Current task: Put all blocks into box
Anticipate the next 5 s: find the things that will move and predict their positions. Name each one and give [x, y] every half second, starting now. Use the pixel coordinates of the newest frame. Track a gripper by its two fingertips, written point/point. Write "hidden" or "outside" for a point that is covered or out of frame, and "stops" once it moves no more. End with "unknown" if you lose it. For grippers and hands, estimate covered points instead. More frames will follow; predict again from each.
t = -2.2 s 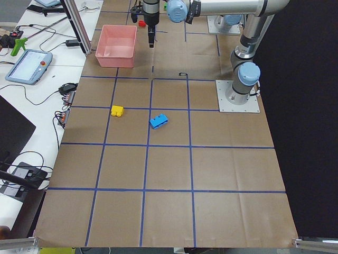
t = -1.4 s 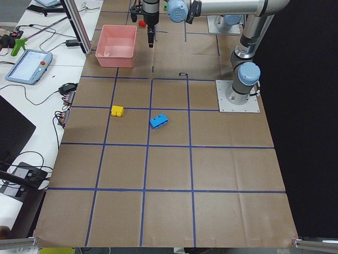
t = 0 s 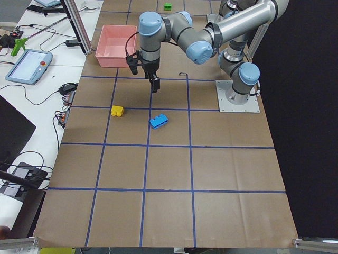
blue block: [158, 121] [158, 121] [158, 121] [158, 121] [158, 121] [158, 121] [158, 121] [158, 121] [156, 119] [155, 118] [144, 99]
robot's left gripper: [154, 92]/[148, 79] [164, 104]/[154, 91] [168, 107]/[156, 97] [167, 117]/[156, 108] [164, 124]/[153, 115] [159, 127]/[149, 117] [161, 126]/[152, 117] [161, 127]/[152, 119] [160, 127]/[153, 120] [157, 124]/[151, 118] [143, 110]/[137, 102]
robot's right gripper: outside outside outside outside outside [168, 3]/outside [167, 6]/outside [167, 7]/[168, 2] [168, 8]/[169, 3] [169, 9]/[169, 5] [167, 3]/outside

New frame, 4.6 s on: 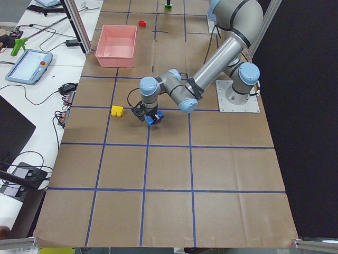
blue block: [154, 117] [140, 91] [126, 65] [116, 46] [117, 47] [114, 53] [112, 53] [110, 54] [110, 54] hidden hidden
green block: [167, 6] hidden hidden hidden hidden hidden hidden hidden hidden [114, 32] [118, 41]
robot's left gripper: [155, 123]/[148, 116] [137, 101]/[132, 93] [118, 66]/[116, 58] [114, 50]/[114, 43] [115, 50]/[115, 43] [110, 47]/[110, 37] [106, 45]/[106, 36] [102, 58]/[101, 48] [101, 82]/[101, 70] [105, 102]/[107, 89] [111, 110]/[114, 99]
robot's right gripper: [169, 8]/[169, 5] outside outside outside outside outside [130, 3]/outside [126, 19]/[123, 15] [118, 32]/[114, 28] stops

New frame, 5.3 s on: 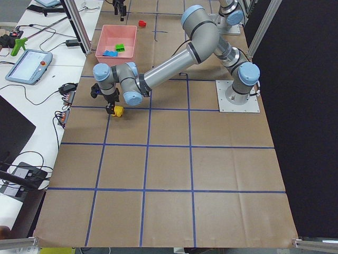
yellow block: [117, 111] [117, 112] [117, 112] [116, 108] [112, 89] [107, 71] [106, 54] [107, 38] [107, 38] [107, 43] [107, 49]
robot's left gripper: [114, 114]/[118, 102] [114, 115]/[119, 104] [114, 117]/[119, 106] [114, 117]/[117, 109] [108, 112]/[111, 104] [102, 89]/[104, 81] [106, 52]/[105, 45] [108, 41]/[106, 34] [108, 41]/[106, 33] [108, 43]/[107, 33] [112, 51]/[111, 40]
robot's right gripper: [122, 22]/[117, 16] [125, 7]/outside [136, 13]/[134, 6] [143, 18]/[144, 11] [143, 23]/[145, 17] [143, 26]/[145, 20] [142, 26]/[144, 20] [143, 26]/[144, 22] [143, 27]/[144, 23] [143, 27]/[144, 24] [142, 24]/[143, 21]

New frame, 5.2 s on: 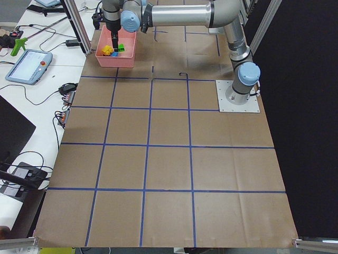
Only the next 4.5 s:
robot's left gripper: [116, 52]/[116, 41] [134, 53]/[133, 42] [146, 48]/[146, 37] [149, 46]/[149, 35] [151, 46]/[152, 35] stops
robot's right gripper: [141, 20]/[141, 17] [130, 10]/[129, 7] [124, 29]/[123, 27] [120, 39]/[118, 36] [121, 39]/[118, 33] [125, 23]/[123, 17] [144, 4]/outside [165, 2]/outside [169, 2]/outside [168, 3]/outside

